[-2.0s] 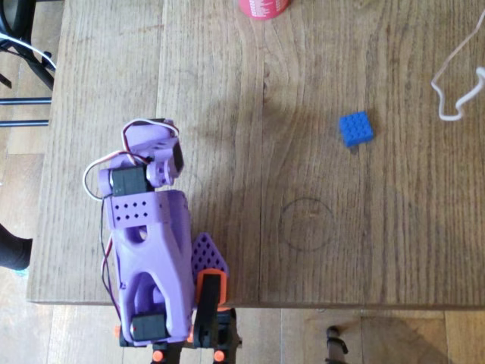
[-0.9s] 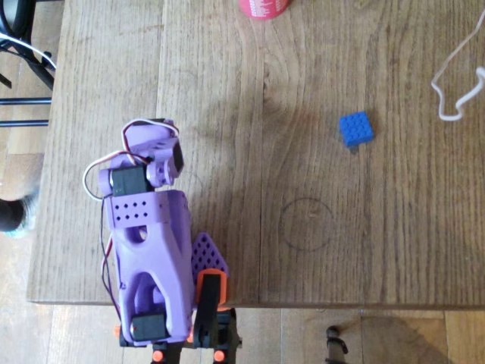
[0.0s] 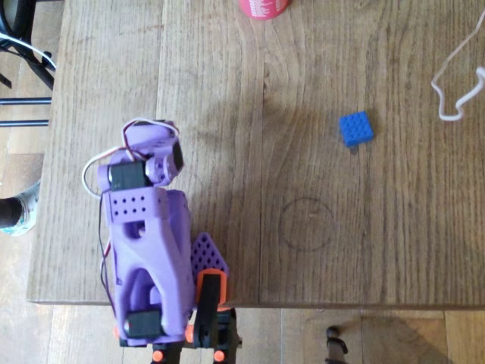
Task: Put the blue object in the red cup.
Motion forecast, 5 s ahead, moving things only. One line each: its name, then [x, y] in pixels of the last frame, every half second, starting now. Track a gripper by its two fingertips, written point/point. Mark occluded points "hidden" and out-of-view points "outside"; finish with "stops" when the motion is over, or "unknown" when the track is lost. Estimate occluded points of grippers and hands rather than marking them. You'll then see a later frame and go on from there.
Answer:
purple robot gripper: [163, 164]/[171, 164] [215, 108]/[223, 107] [332, 112]/[339, 111] [333, 108]/[340, 106] [337, 115]/[344, 111] [340, 128]/[355, 122] [335, 132]/[377, 114] [328, 139]/[405, 101] [330, 140]/[391, 109] [337, 140]/[374, 121] [345, 136]/[381, 120]

